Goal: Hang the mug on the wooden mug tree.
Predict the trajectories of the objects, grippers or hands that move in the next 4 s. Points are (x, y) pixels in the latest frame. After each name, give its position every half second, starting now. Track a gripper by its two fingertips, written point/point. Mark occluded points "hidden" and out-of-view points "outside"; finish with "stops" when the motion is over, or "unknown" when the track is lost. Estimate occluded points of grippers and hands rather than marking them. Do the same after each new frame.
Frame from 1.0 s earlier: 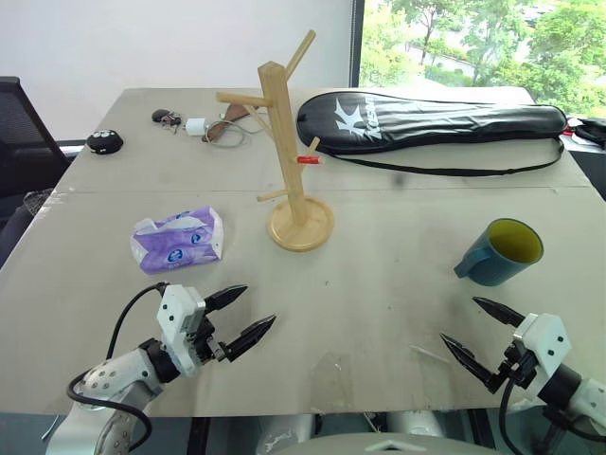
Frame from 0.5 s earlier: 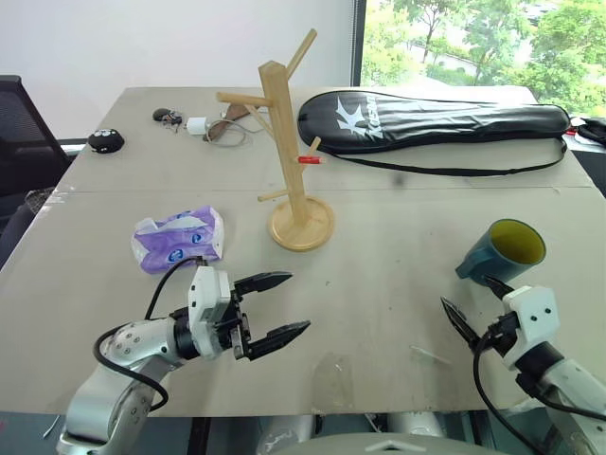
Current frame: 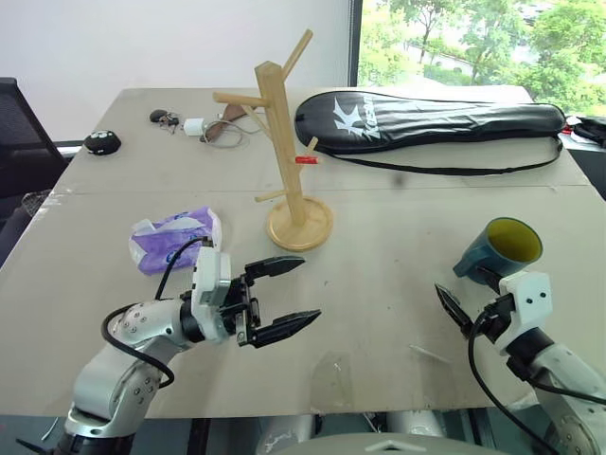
teal mug with yellow interior: (500, 252) (499, 246) (484, 239) (405, 190) (350, 156) (335, 153) (319, 156) (304, 196) (315, 187)
left gripper: (306, 260)/(321, 311) (306, 261)/(319, 315) (300, 260)/(315, 311) (255, 250)/(281, 293) (221, 244)/(254, 284) (184, 244)/(214, 286) (165, 236)/(188, 281) (170, 237)/(193, 281) (176, 240)/(197, 283)
right gripper: (476, 266)/(435, 283) (470, 253)/(437, 264) (455, 251)/(446, 253) (383, 204)/(375, 210) (332, 174)/(325, 181) (317, 170)/(311, 178) (305, 175)/(298, 185) (330, 160)/(311, 203) (365, 157)/(347, 203)

